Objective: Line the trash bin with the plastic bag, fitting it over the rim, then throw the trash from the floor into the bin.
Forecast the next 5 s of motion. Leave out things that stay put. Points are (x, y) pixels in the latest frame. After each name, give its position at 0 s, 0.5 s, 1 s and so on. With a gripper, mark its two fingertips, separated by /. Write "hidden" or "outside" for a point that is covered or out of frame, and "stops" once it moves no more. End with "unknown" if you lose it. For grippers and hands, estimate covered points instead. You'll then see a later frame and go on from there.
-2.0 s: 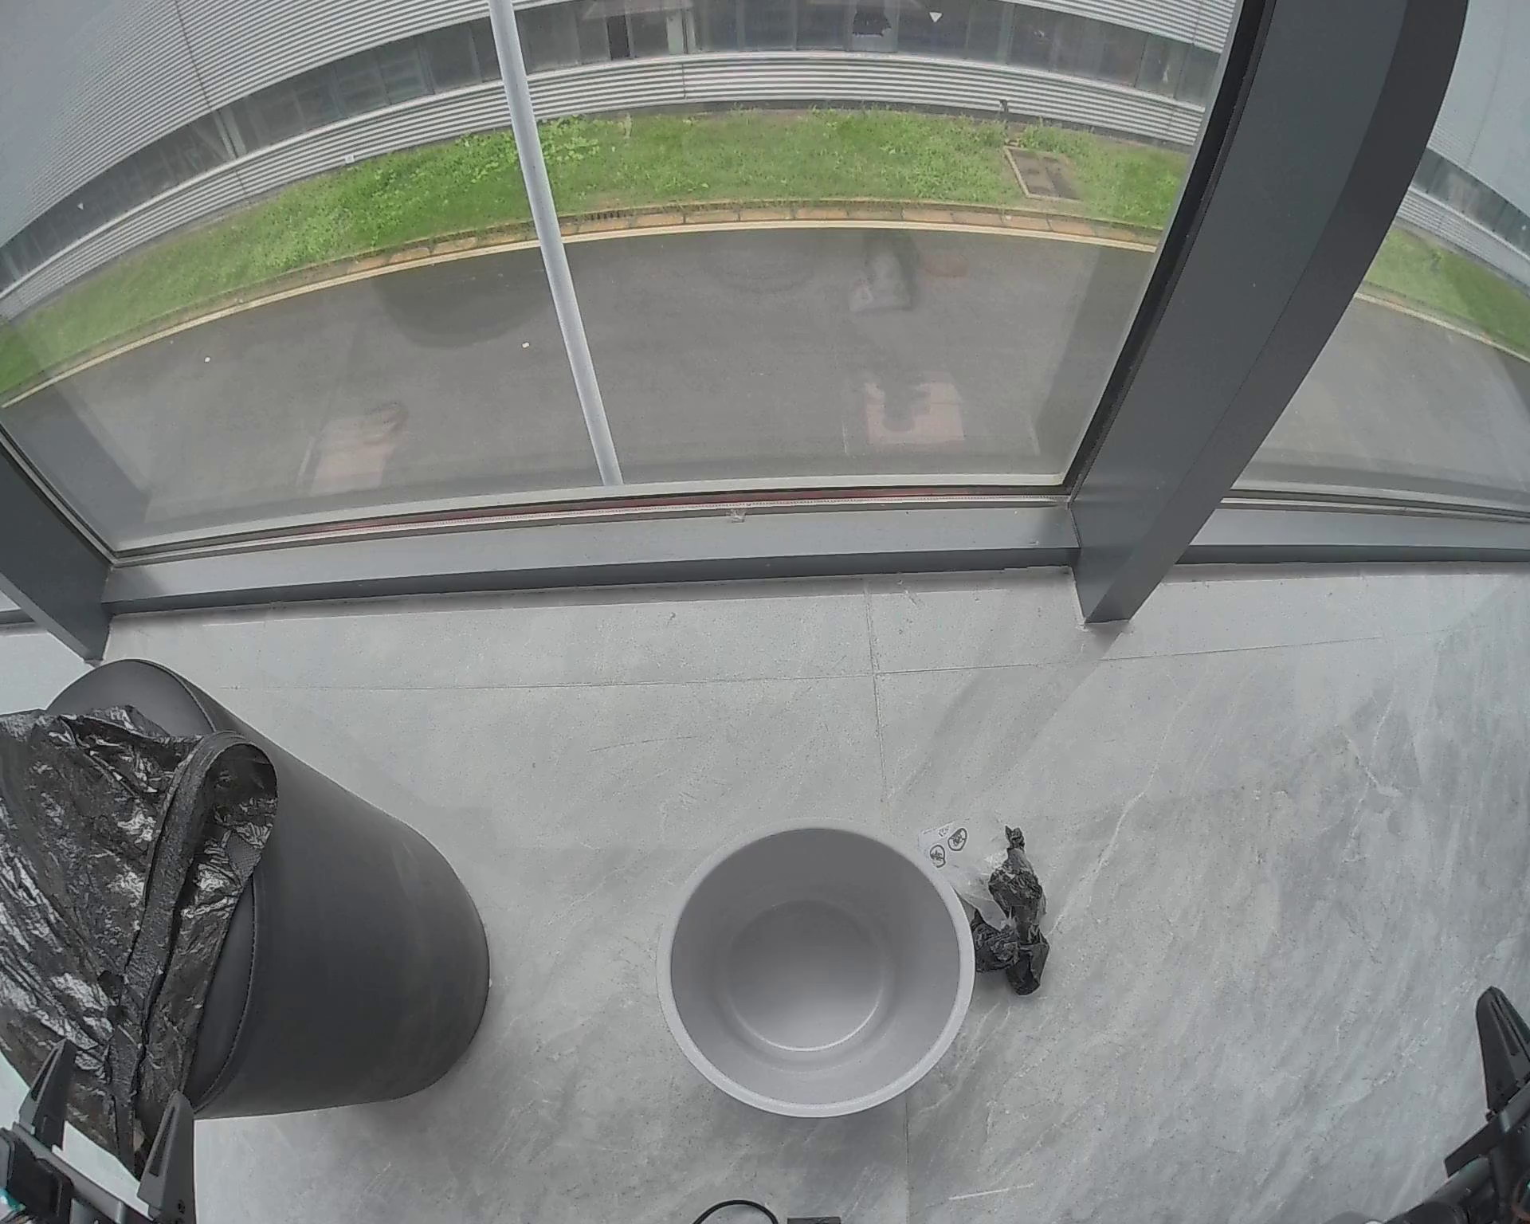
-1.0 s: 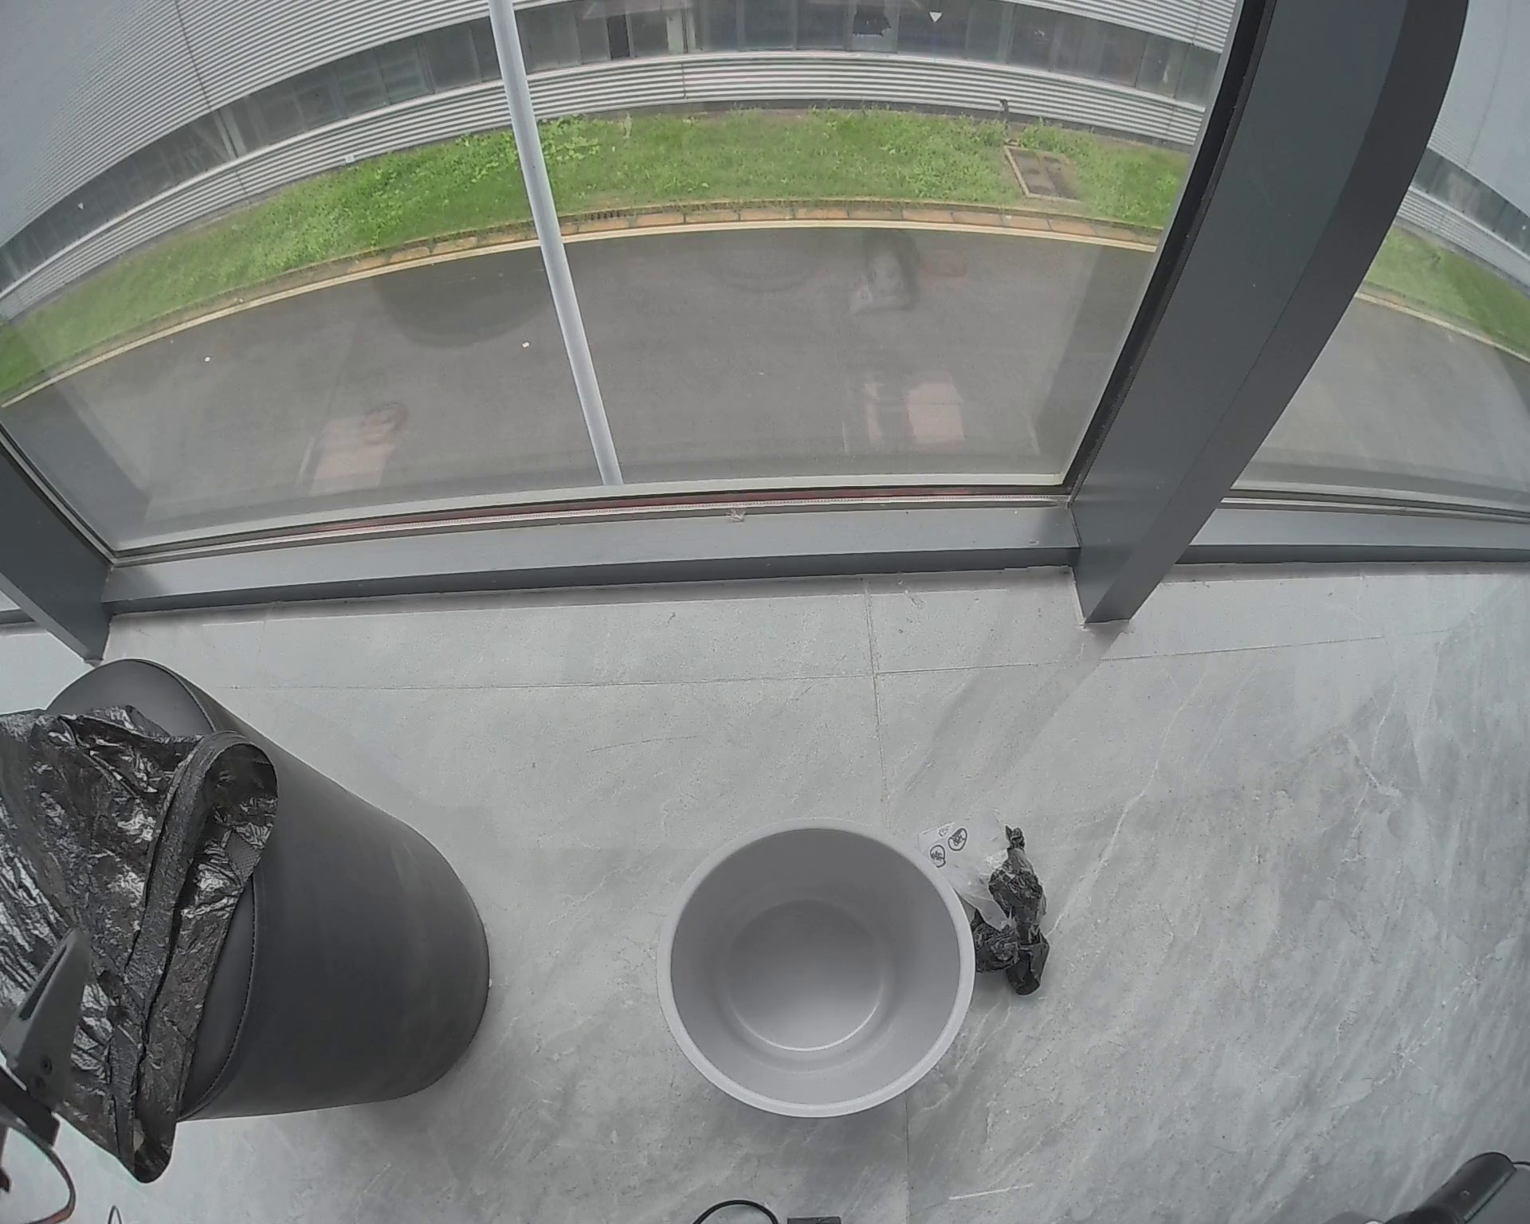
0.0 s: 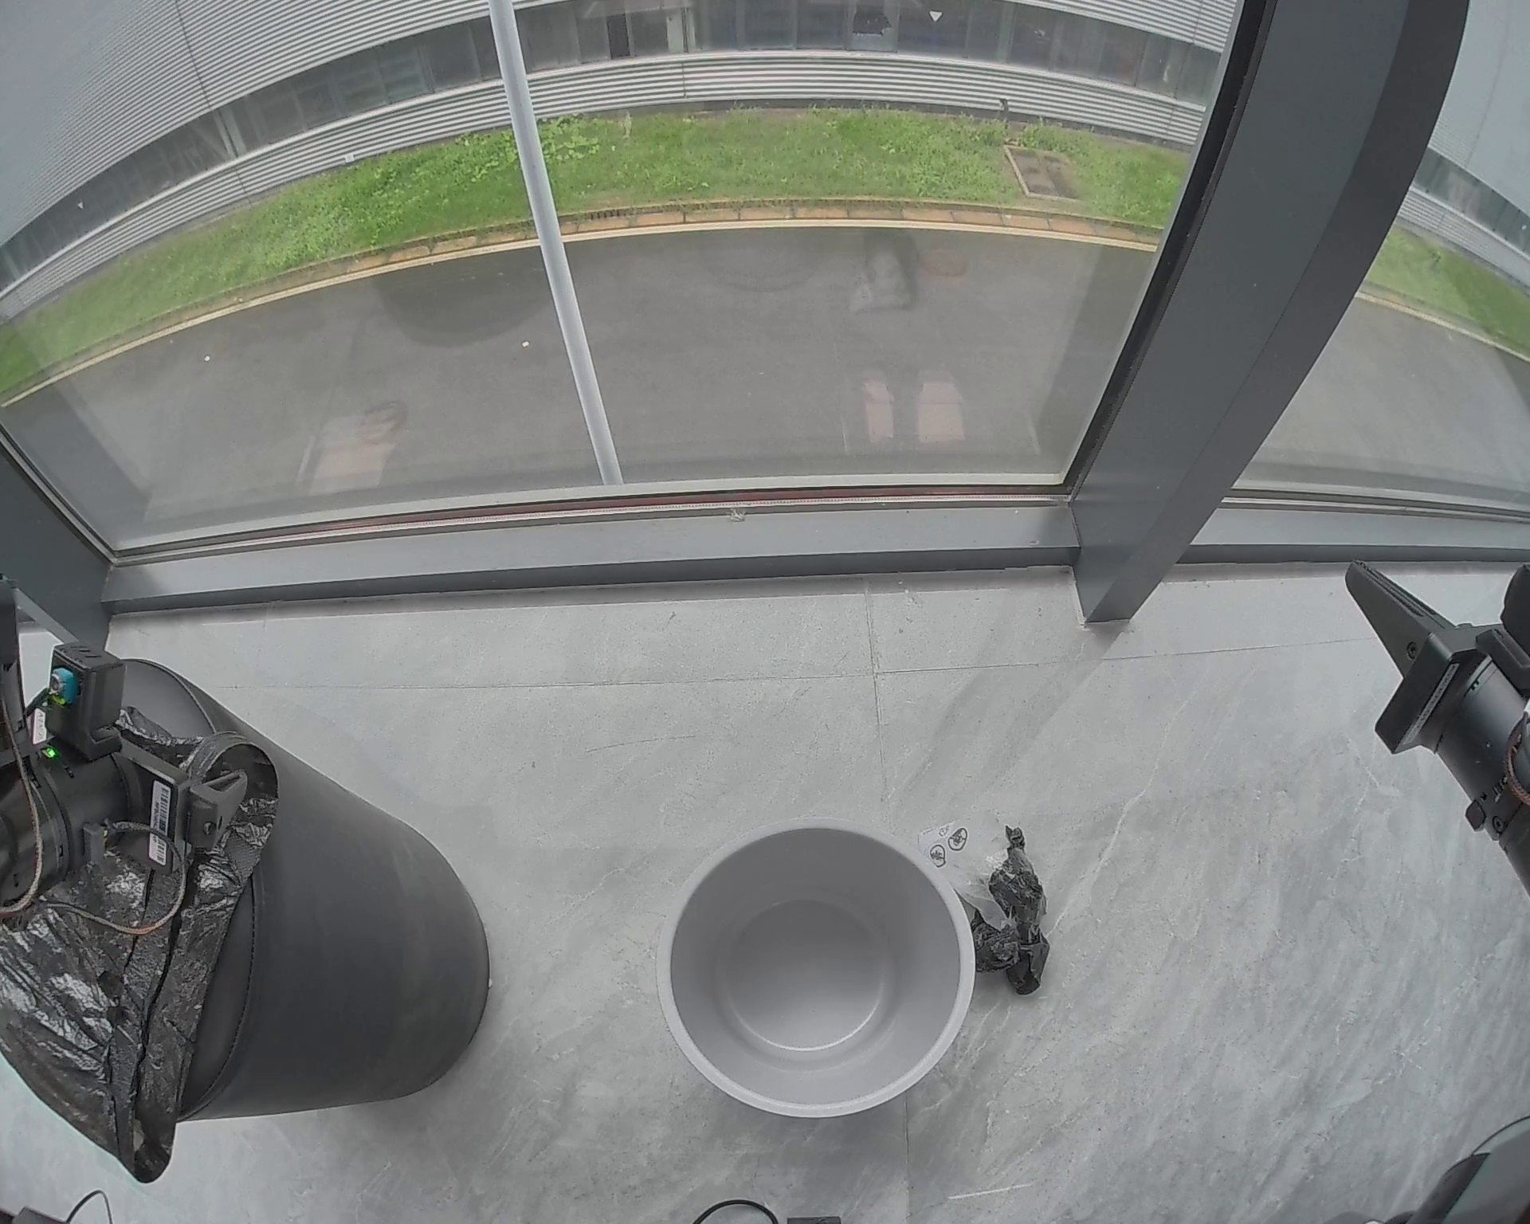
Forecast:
black plastic bag: (115, 899) (116, 901) (124, 900) (144, 891) (249, 834) (375, 760) (562, 705) (598, 623) (624, 587) (633, 593) (638, 600)
robot's left gripper: (123, 718)/(242, 781) (143, 715)/(259, 772) (192, 748)/(221, 762) (228, 654)/(234, 656) (367, 557)/(374, 557) (426, 451)/(432, 447) (577, 478)/(584, 474) (620, 427)/(628, 422) (622, 410)/(630, 405) stops
robot's right gripper: (1357, 570)/(1360, 570) (1348, 582)/(1352, 582) (1348, 584)/(1352, 584) (1349, 585)/(1353, 585) (1321, 580)/(1325, 580) (1103, 587)/(1108, 586) (832, 763)/(850, 755) (700, 888)/(863, 806) (661, 892)/(813, 820) (660, 840)/(808, 790) (740, 829)/(750, 826)

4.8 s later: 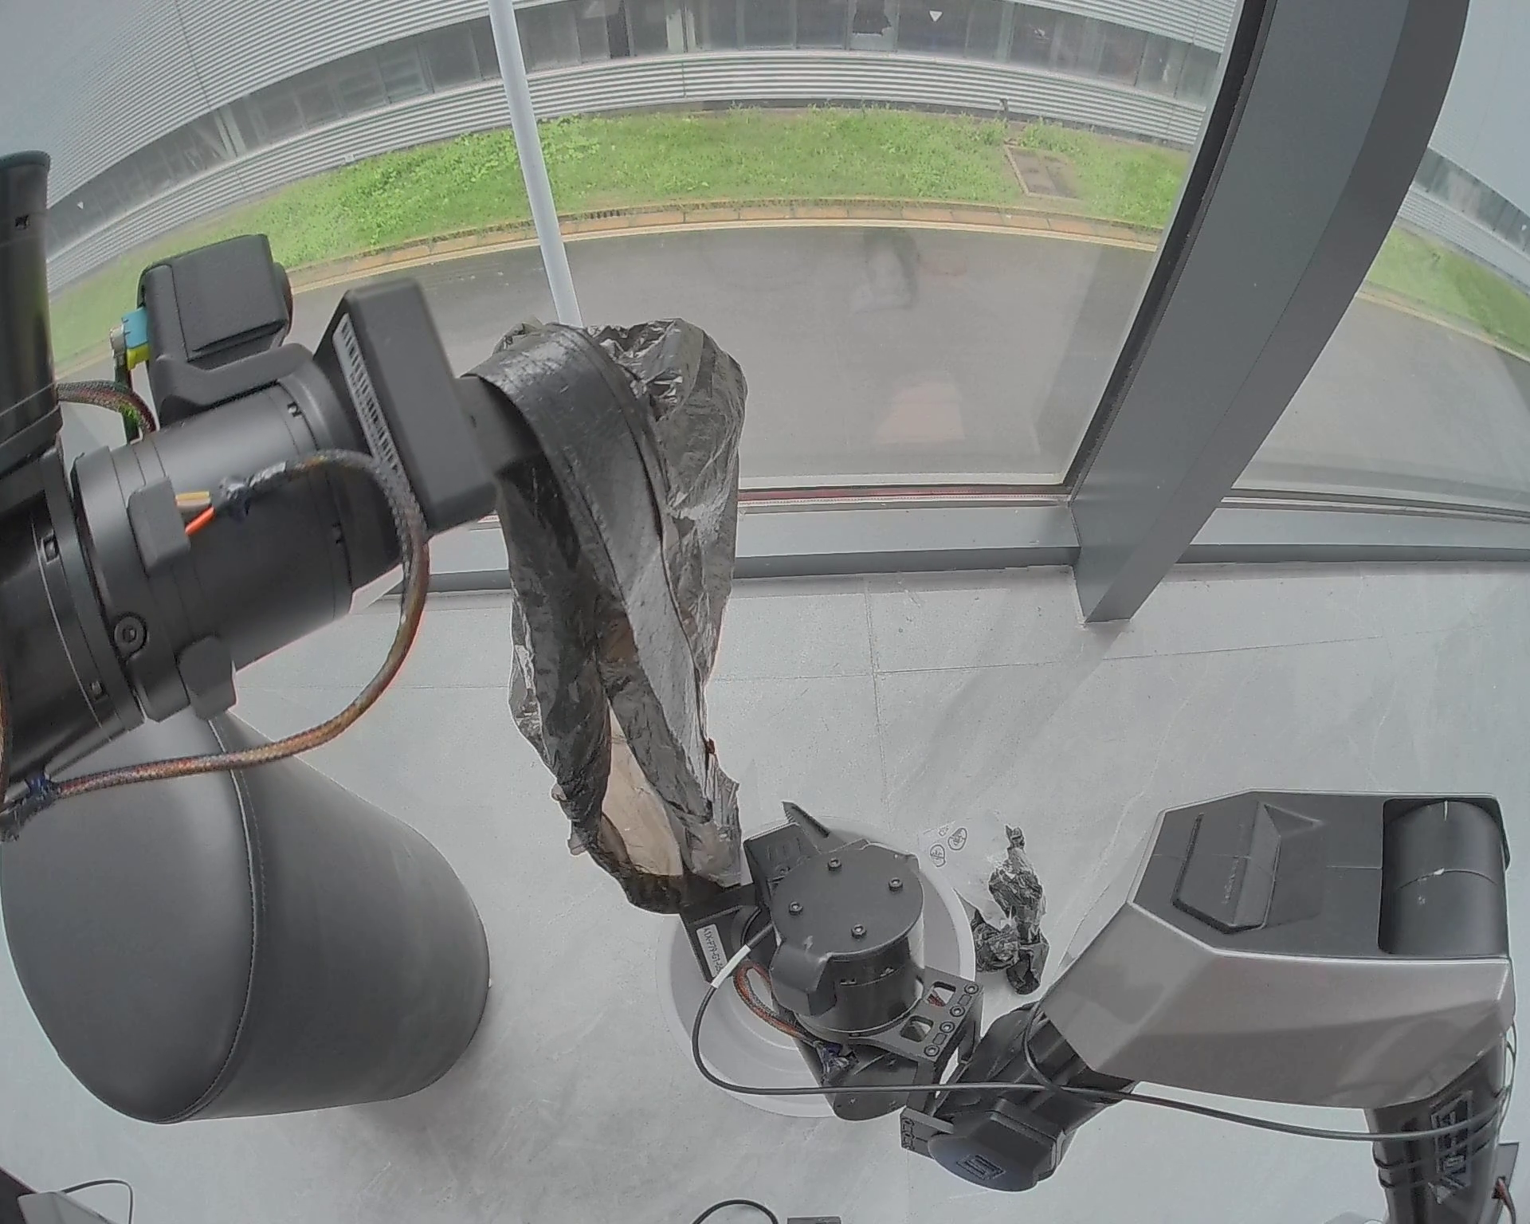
black plastic bag: (629, 593) (653, 610) (653, 727) (702, 828) (772, 905) (833, 929) (821, 929) (788, 919) (771, 905) (776, 923) (784, 953)
robot's left gripper: (624, 405)/(632, 400) (605, 390)/(613, 384) (550, 405)/(557, 399) (539, 499)/(543, 493) (619, 615)/(623, 610) (713, 710)/(718, 707) (708, 747)/(713, 744) (671, 758)/(675, 755) (679, 748)/(684, 745) (688, 768)/(692, 765) (679, 839)/(683, 837)
robot's right gripper: (691, 843)/(784, 810) (765, 888)/(770, 885) (823, 1034)/(827, 1029) (903, 1174)/(907, 1168) (976, 1212)/(979, 1206) (978, 1177)/(981, 1172) (883, 1108)/(886, 1104) (834, 1087)/(837, 1083) (813, 1003)/(817, 1000) (820, 1000)/(823, 997) (870, 1048)/(873, 1045)

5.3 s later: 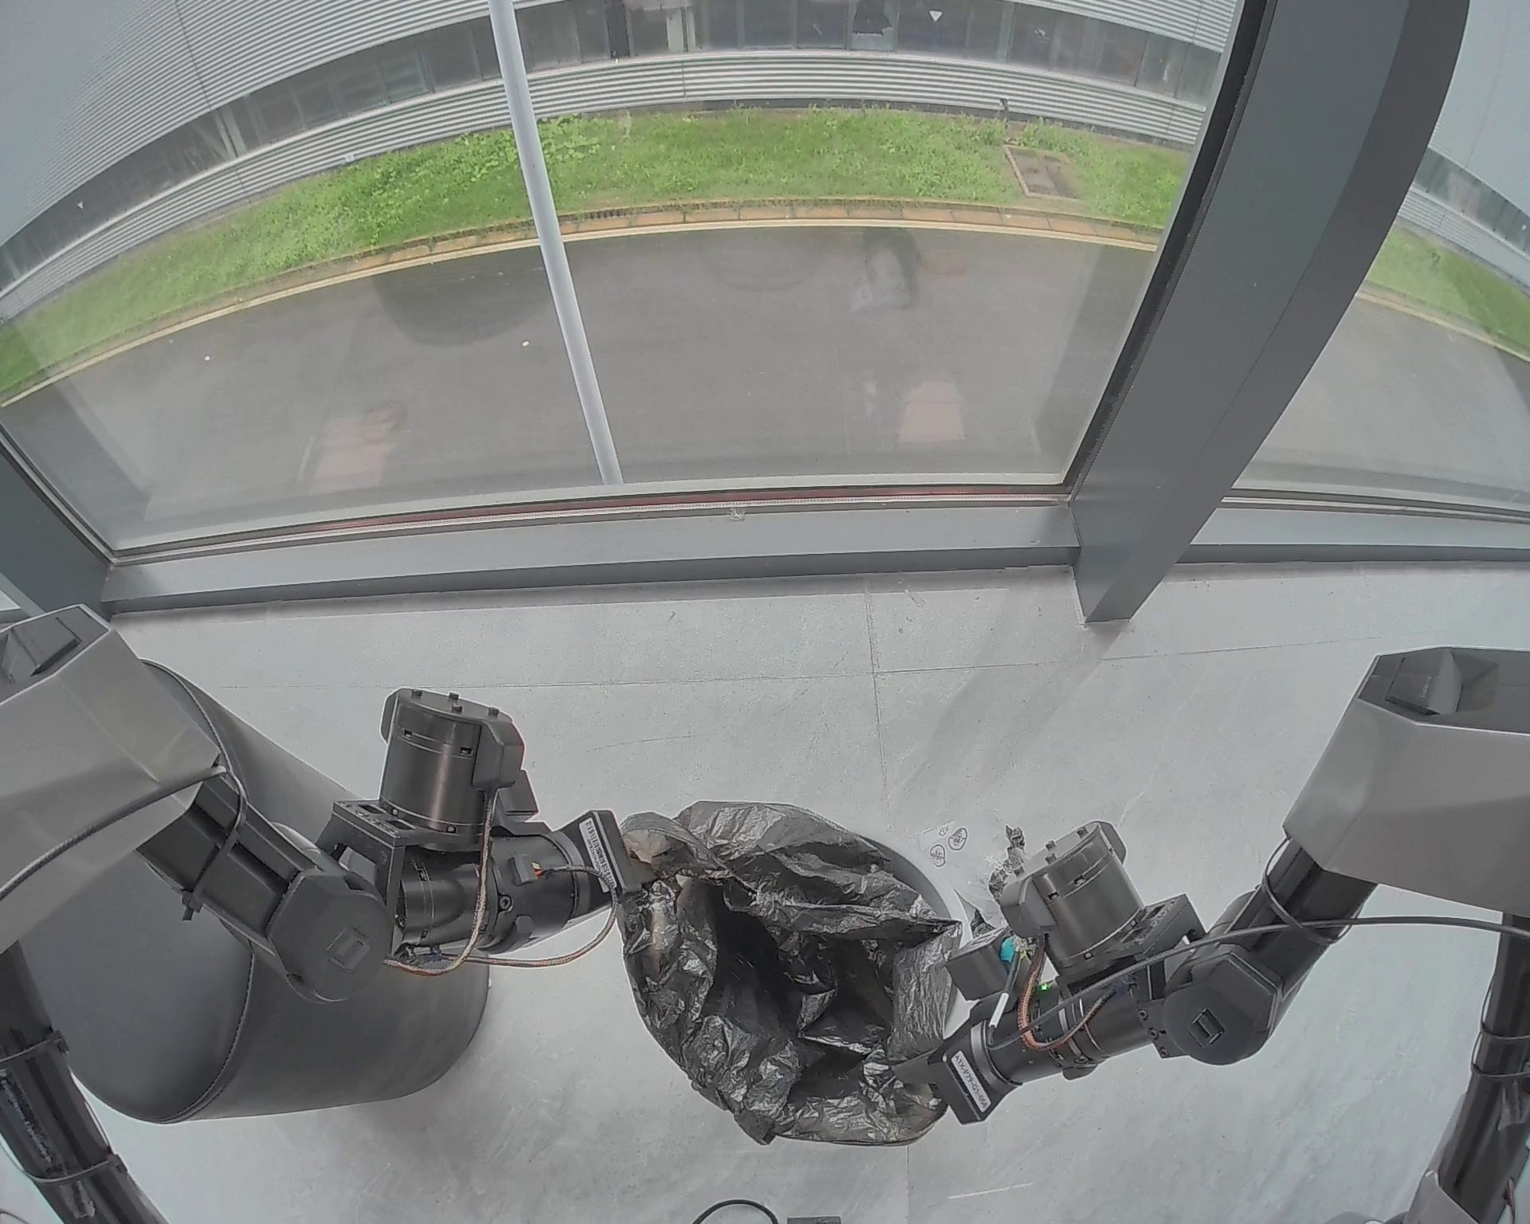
black plastic bag: (791, 973) (810, 983) (812, 984) (814, 986) (817, 987) (820, 985) (821, 987) (824, 987) stops
robot's left gripper: (648, 880)/(653, 877) (654, 918)/(660, 916) (656, 949)/(662, 948) stops
robot's right gripper: (900, 1069)/(903, 1066) (932, 1067)/(936, 1064) (938, 1032)/(941, 1028) (956, 1033)/(960, 1030) (973, 1014)/(977, 1011) (980, 1024)/(986, 1019) (951, 1061)/(1047, 990) (908, 979)/(1008, 908) (946, 970)/(1046, 901) (994, 971)/(1094, 903) (992, 968)/(1093, 901)

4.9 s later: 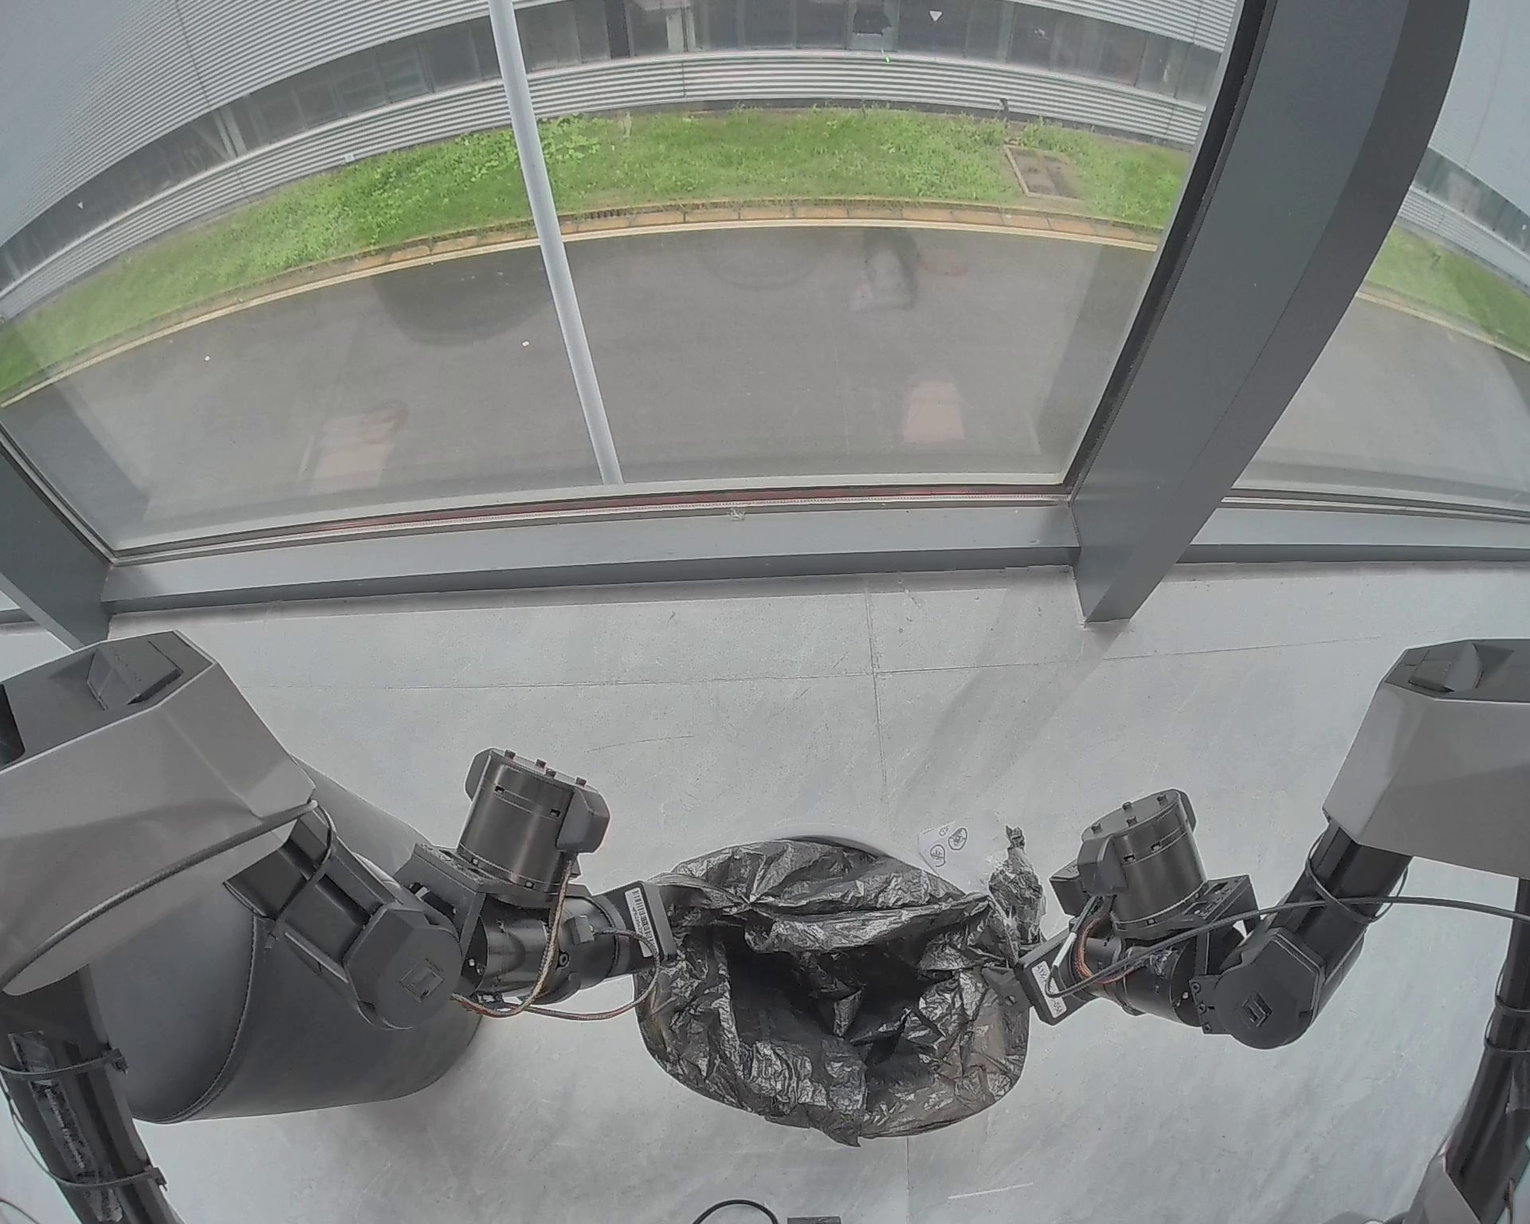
black plastic bag: (834, 987) (834, 987) (833, 984) (830, 979) (826, 967) (823, 958) (818, 956) (824, 950) (821, 949) (815, 953) (809, 958)
robot's left gripper: (656, 946)/(662, 944) (657, 944)/(662, 942) (657, 941)/(662, 939) (644, 908)/(649, 907) (639, 910)/(644, 908) (645, 900)/(650, 898) (644, 900)/(649, 899) (600, 914)/(698, 889) (582, 908)/(685, 880) (556, 924)/(656, 900) (561, 932)/(659, 909)
robot's right gripper: (995, 968)/(1095, 902) (926, 960)/(1030, 885) (868, 928)/(973, 859) (867, 875)/(975, 812) (868, 807)/(979, 753) (865, 798)/(974, 748) (871, 800)/(977, 754) stops

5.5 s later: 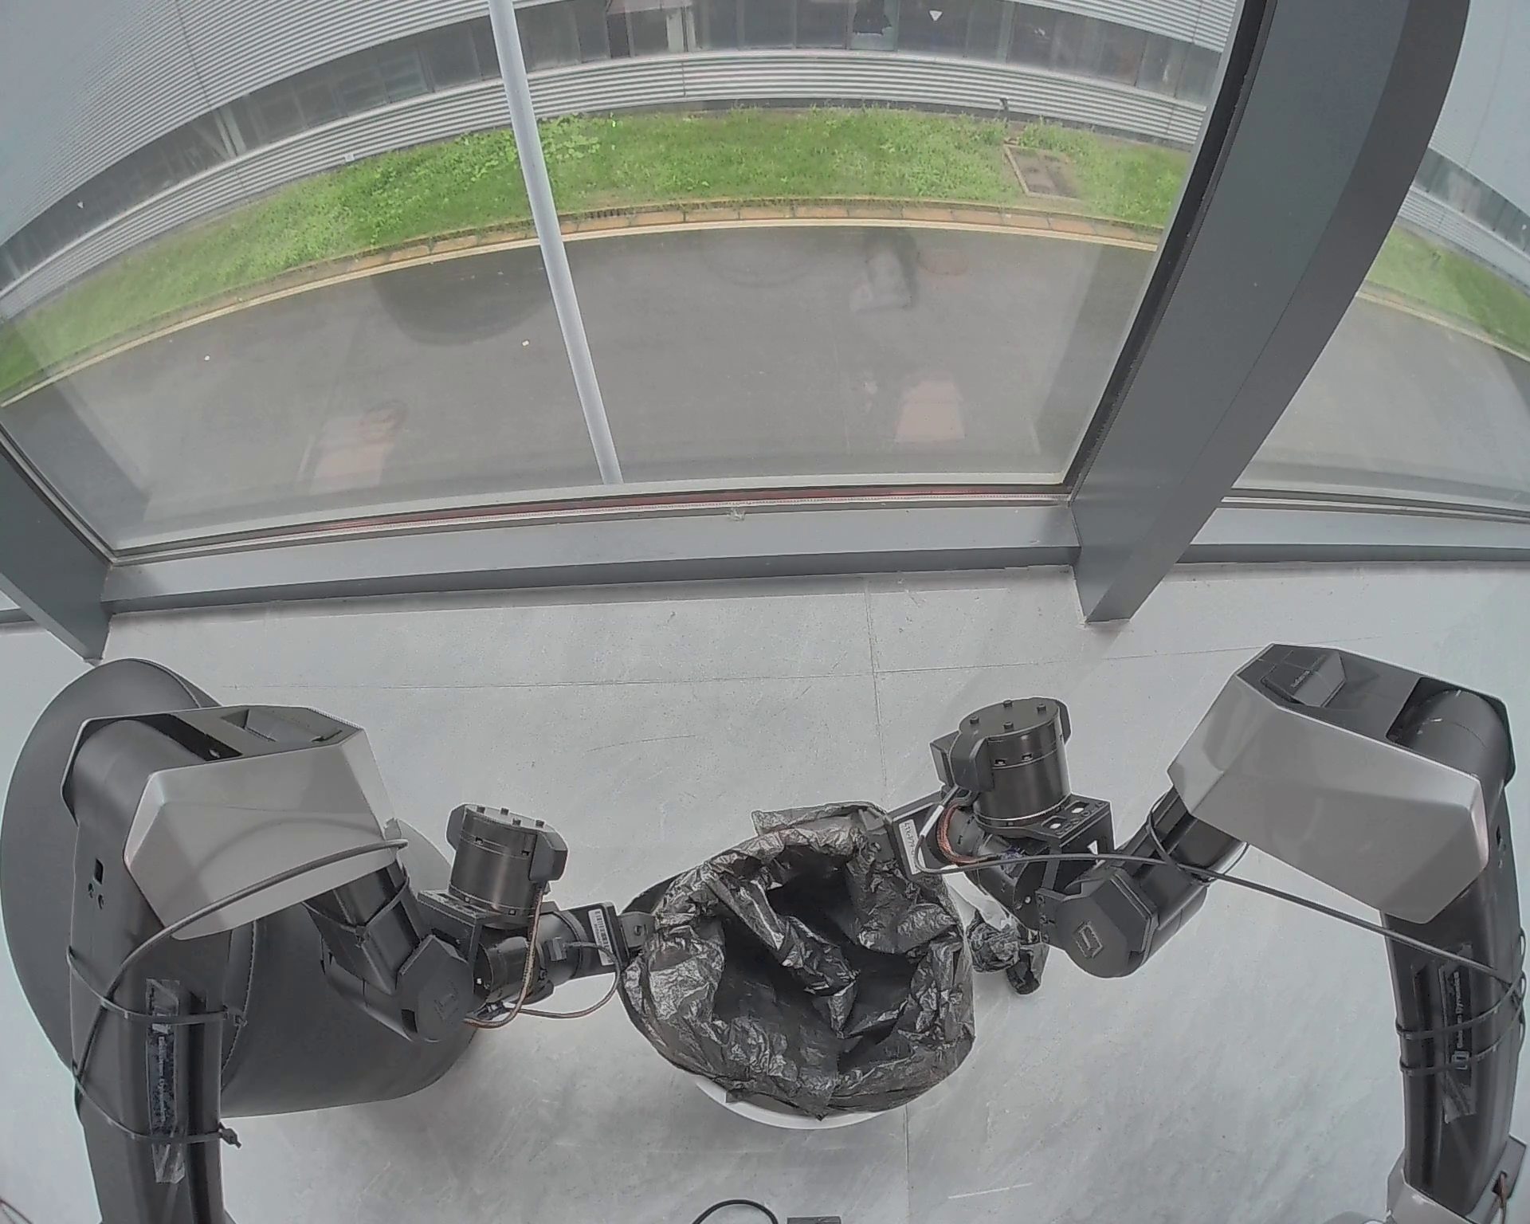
robot's left gripper: (559, 947)/(657, 929) (549, 937)/(650, 918) (526, 952)/(636, 936) (602, 997)/(728, 1003) (605, 1039)/(726, 1060) (615, 1052)/(731, 1079) (620, 1046)/(735, 1075) (609, 986)/(730, 1007) (574, 952)/(689, 966) (565, 947)/(678, 959) (592, 942)/(714, 961)
robot's right gripper: (870, 807)/(976, 763) (872, 797)/(981, 755) (865, 791)/(980, 758) (878, 769)/(991, 742) (874, 782)/(986, 754) stops

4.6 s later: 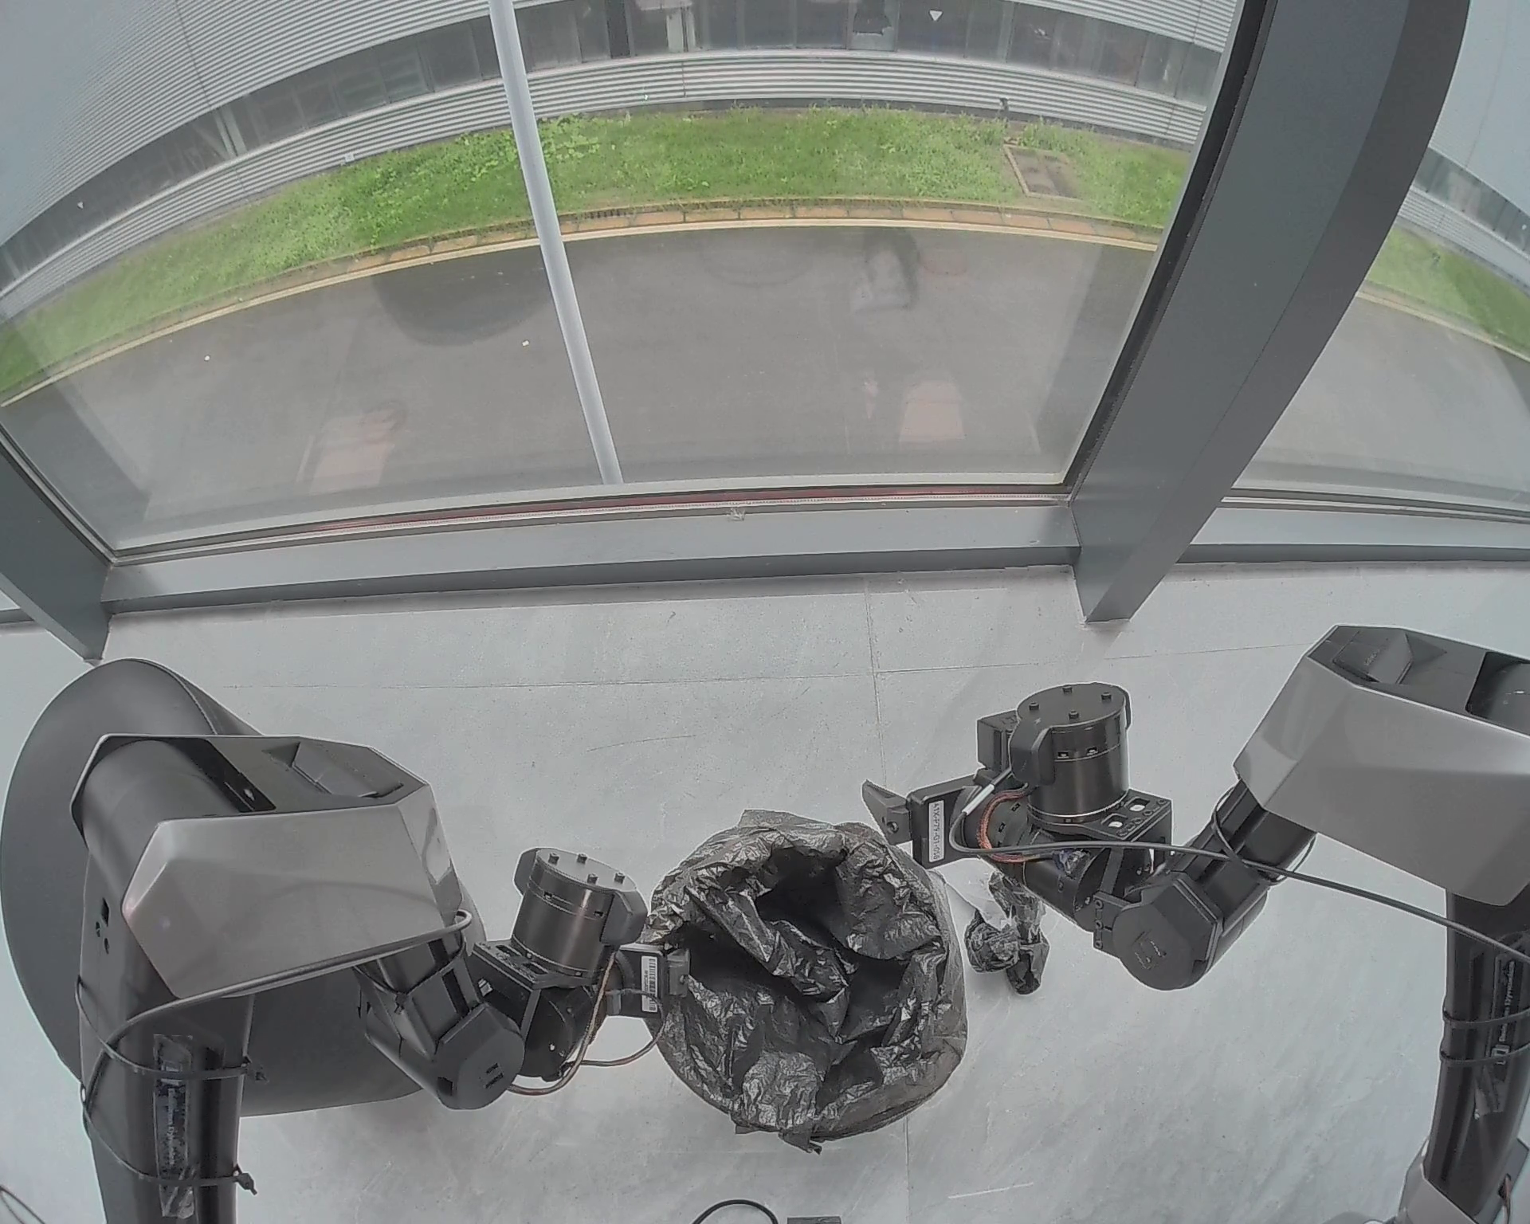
black plastic bag: (808, 975) (808, 975) (808, 975) (792, 987) (776, 999) (760, 1011) (786, 1010) (801, 1009) stops
gray round trash bin: (810, 980) (810, 980) (810, 980) (793, 991) (775, 1002) (758, 1014) (785, 1011) (801, 1009) stops
robot's left gripper: (567, 946)/(682, 959) (595, 937)/(718, 957) (631, 894)/(757, 920) (645, 904)/(760, 936) (625, 909)/(736, 934) (621, 898)/(733, 920) (628, 901)/(747, 927) (661, 914)/(786, 943) (688, 913)/(838, 959) (399, 790)/(571, 823) (61, 874)/(175, 882)
robot's right gripper: (872, 786)/(983, 759) (872, 788)/(982, 760) (871, 789)/(982, 761) (871, 788)/(982, 760) (872, 791)/(982, 763) (872, 794)/(981, 766) (872, 794)/(982, 766) (872, 796)/(982, 768) (871, 798)/(981, 770) (895, 770)/(1006, 739) (904, 737)/(1020, 691)

